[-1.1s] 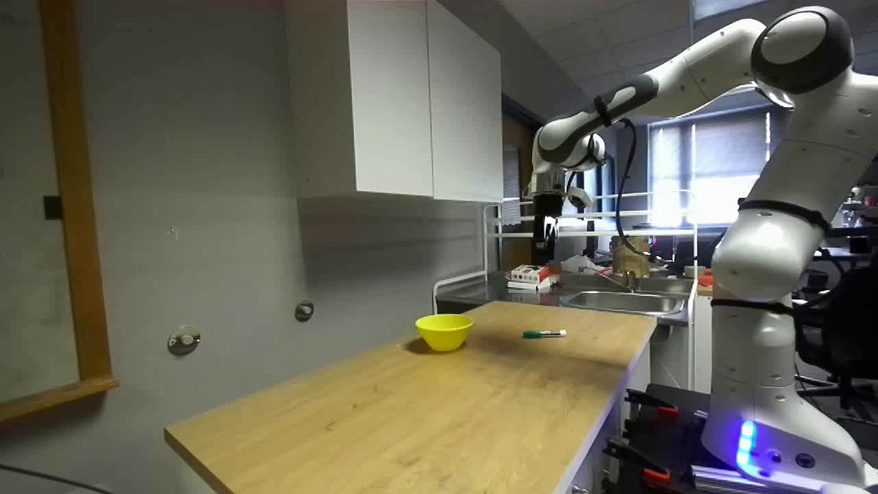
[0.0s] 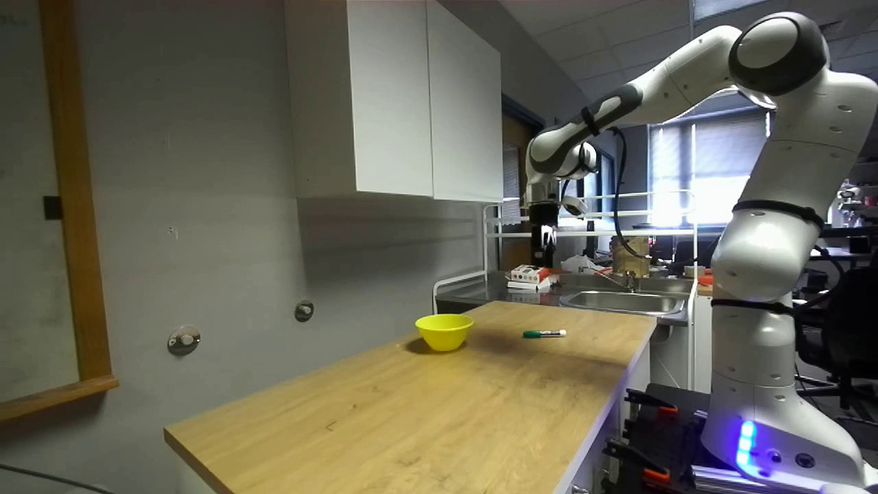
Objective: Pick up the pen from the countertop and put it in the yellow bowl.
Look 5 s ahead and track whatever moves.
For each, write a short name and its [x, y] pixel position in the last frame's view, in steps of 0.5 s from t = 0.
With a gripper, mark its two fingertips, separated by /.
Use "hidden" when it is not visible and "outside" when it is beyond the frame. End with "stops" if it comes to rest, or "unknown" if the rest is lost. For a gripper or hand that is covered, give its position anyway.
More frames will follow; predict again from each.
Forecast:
green and white marker pen: [545, 333] [545, 333] [545, 333] [545, 333] [545, 333] [545, 333] [543, 333] [544, 333] [533, 307] [512, 275] [476, 265]
gripper: [549, 267]/[541, 267] [543, 291]/[536, 292] [536, 305]/[532, 307] [535, 312]/[531, 313] [549, 324]/[544, 327] [548, 327]/[544, 331] [546, 331]/[543, 336] [545, 333]/[544, 336] [547, 319]/[546, 320] [514, 275]/[510, 275] [474, 256]/[469, 257]

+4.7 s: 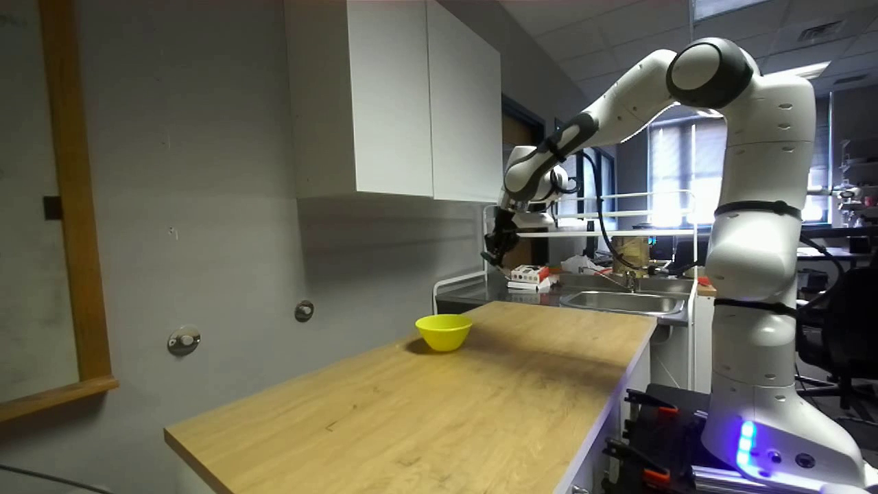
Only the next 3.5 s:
green and white marker pen: [495, 265] [466, 265] [455, 291] [451, 305] [446, 311] [442, 322] [440, 331] [440, 331]
gripper: [498, 263]/[494, 264] [466, 260]/[461, 261] [456, 287]/[450, 288] [450, 302]/[445, 303] [448, 307]/[442, 309] [452, 302]/[436, 307] [461, 299]/[436, 306] [482, 290]/[459, 296]

